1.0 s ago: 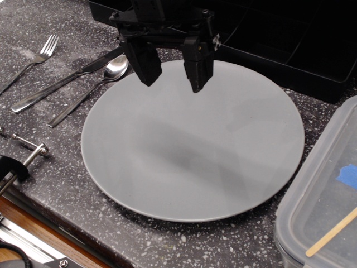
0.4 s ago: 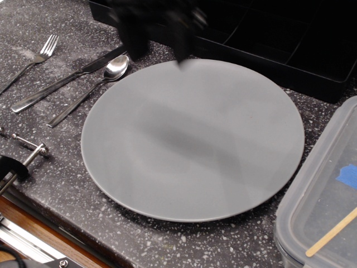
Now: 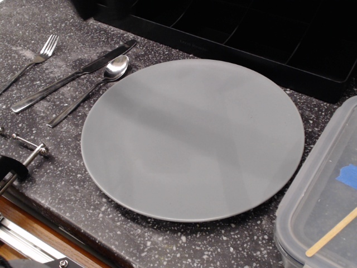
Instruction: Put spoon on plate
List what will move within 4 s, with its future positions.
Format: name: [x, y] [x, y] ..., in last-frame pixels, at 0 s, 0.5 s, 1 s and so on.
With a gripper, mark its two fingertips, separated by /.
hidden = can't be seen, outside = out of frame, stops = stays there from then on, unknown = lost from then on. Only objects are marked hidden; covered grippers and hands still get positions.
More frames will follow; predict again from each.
metal spoon: [91, 90] [91, 90] [91, 90] [90, 89] [89, 87] [89, 80] [110, 63] [144, 86] [171, 119]
black robot gripper: [85, 20]/[119, 21] [40, 43]/[64, 54] [60, 75]/[82, 87] [74, 78]/[90, 86] [87, 81]/[98, 86] [93, 79]/[98, 81] [113, 61]/[118, 64] [146, 82]/[152, 84] [168, 107]/[178, 109]

